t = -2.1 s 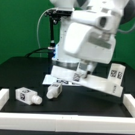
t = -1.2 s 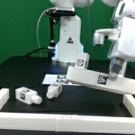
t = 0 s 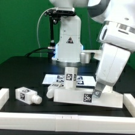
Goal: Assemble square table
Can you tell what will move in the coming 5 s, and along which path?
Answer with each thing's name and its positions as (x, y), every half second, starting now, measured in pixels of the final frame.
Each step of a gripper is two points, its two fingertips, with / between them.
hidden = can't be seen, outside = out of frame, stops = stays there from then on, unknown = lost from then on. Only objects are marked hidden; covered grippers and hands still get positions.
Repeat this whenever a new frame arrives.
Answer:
white square tabletop with two legs: (89, 95) (90, 100) (96, 102) (100, 103) (105, 103) (104, 103) stops
gripper: (96, 96)/(96, 96) (98, 102)/(98, 102) (107, 111)/(106, 110) (108, 111)/(107, 111) (117, 112)/(116, 111) (115, 113)/(115, 112) (114, 102)/(111, 98) (105, 95)/(114, 95) (78, 65)/(98, 71) (76, 66)/(99, 72) (46, 55)/(73, 59)

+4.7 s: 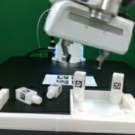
white table leg: (55, 90) (55, 90) (55, 90) (55, 90) (55, 90) (55, 90) (55, 90) (55, 90) (53, 90) (55, 83) (58, 79)
gripper: (65, 60)/(91, 65) (47, 56)/(74, 60) (33, 59)/(59, 61) (28, 60)/(53, 62) (30, 67)/(51, 68) (32, 70)/(53, 72) (41, 79)/(61, 81) (43, 85)/(62, 88) (48, 86)/(57, 87) (50, 77)/(58, 77) (51, 77)/(58, 76)

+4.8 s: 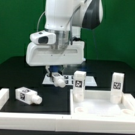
white table leg: (57, 79) (58, 78) (59, 77) (57, 77) (56, 78) (52, 80) (50, 82) stops
gripper: (50, 76)/(58, 76) (48, 79)/(53, 77) (50, 78)/(51, 75) (51, 77)/(48, 74) (56, 80)/(51, 77) (53, 80)/(46, 77) (52, 84)/(45, 81) (53, 85)/(40, 79) (48, 70)/(34, 62) (45, 71)/(37, 63) (39, 70)/(45, 64)

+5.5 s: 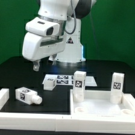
white table leg: (50, 83) (50, 83) (50, 83) (50, 83) (50, 83) (50, 83) (50, 83) (50, 83) (50, 83) (50, 82) (50, 77)
gripper: (37, 70)/(48, 65) (34, 68)/(54, 69) (37, 69)/(57, 70) (41, 70)/(60, 71) (39, 75)/(57, 76) (39, 76)/(57, 78) (41, 77)/(58, 80) (41, 79)/(59, 81) (42, 80)/(58, 82) (46, 81)/(54, 82) (45, 71)/(53, 71)

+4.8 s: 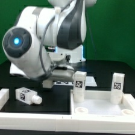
white table leg: (49, 81) (50, 71) (51, 61) (60, 55) (81, 56) (101, 59) (114, 72) (117, 74) (121, 81) (126, 87) (130, 93)
gripper: (46, 79)/(53, 80) (47, 62)/(55, 63) (45, 59)/(55, 59) (47, 59)/(57, 59) (90, 56)/(101, 56) (92, 58)/(103, 58) (109, 74)/(121, 74) (112, 77)/(124, 77) (121, 88)/(132, 88) (120, 93)/(131, 93) (122, 94)/(134, 94)

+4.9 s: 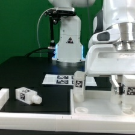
white table leg: (129, 92) (131, 94) (131, 95) (130, 97) (128, 98) (129, 98) stops
gripper: (122, 94)/(134, 94) (124, 95)/outside (126, 96)/outside (120, 96)/outside (118, 96)/outside (121, 88)/outside (120, 88)/outside (120, 94)/outside (126, 93)/outside (122, 93)/(133, 95) (122, 92)/(127, 95)

